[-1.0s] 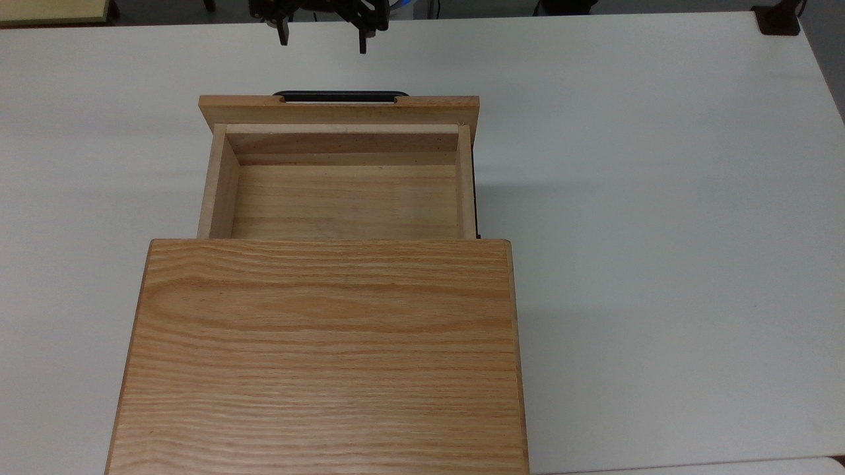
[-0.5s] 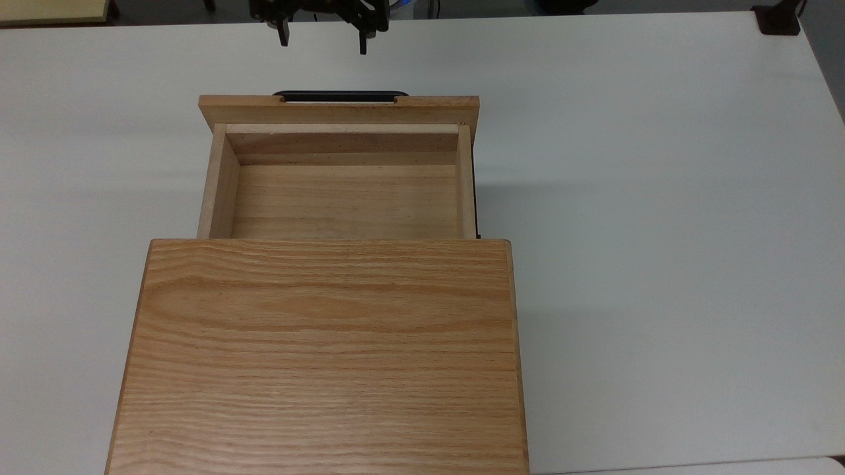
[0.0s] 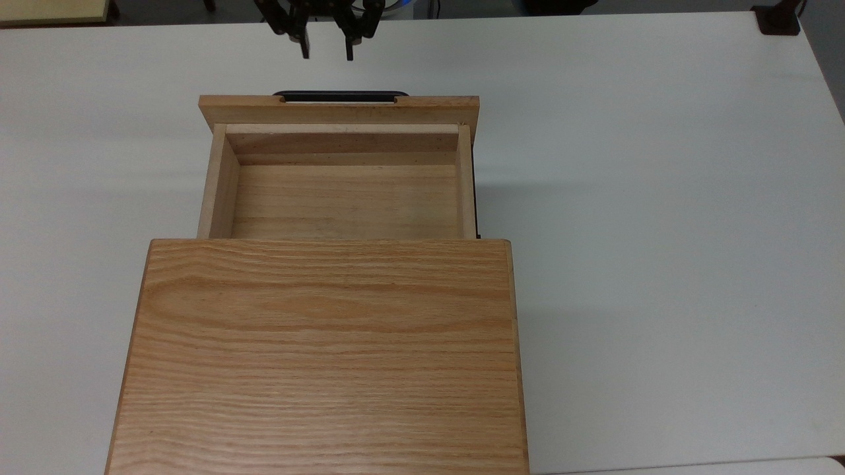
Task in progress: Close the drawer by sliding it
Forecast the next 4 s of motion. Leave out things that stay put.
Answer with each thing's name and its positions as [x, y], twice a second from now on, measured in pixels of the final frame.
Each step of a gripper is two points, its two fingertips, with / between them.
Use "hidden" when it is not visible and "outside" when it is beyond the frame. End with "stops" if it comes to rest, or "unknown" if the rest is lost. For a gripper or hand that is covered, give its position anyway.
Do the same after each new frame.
wooden drawer with black handle: [339, 202] [339, 202] [339, 202] [336, 235] [332, 330] [331, 362] stops
gripper: [311, 57]/[351, 58] [335, 76]/[338, 75] [339, 110]/[342, 109] [339, 142]/[342, 142] [332, 226]/[335, 226] [327, 255]/[331, 255] [323, 236]/[326, 236] [322, 112]/[325, 112] [305, 65]/[333, 66]

